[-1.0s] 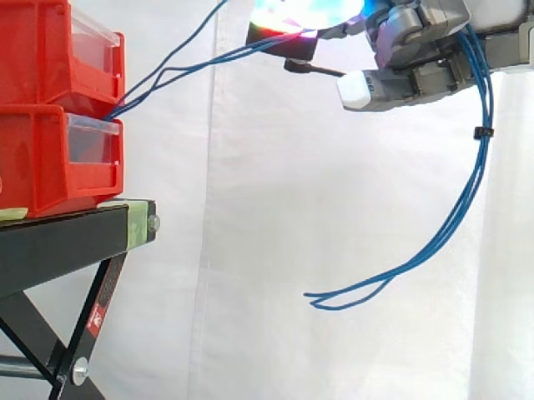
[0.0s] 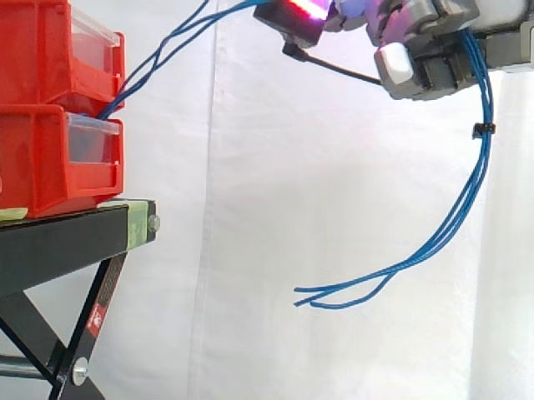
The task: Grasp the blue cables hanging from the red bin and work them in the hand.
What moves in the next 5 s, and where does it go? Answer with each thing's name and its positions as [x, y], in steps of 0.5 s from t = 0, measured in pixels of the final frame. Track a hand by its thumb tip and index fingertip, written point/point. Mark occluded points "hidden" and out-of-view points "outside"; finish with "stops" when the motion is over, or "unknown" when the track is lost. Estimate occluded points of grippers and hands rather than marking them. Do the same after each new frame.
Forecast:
blue cable bundle: [471, 48] [476, 49] [481, 50] [477, 50] [478, 50] [489, 62] [494, 68] stops
robot hand: [324, 0]/[394, 63] [323, 0]/[406, 63] [322, 0]/[419, 63] [304, 0]/[417, 76] [299, 0]/[420, 81] [307, 17]/[434, 99] [314, 27]/[441, 106] stops

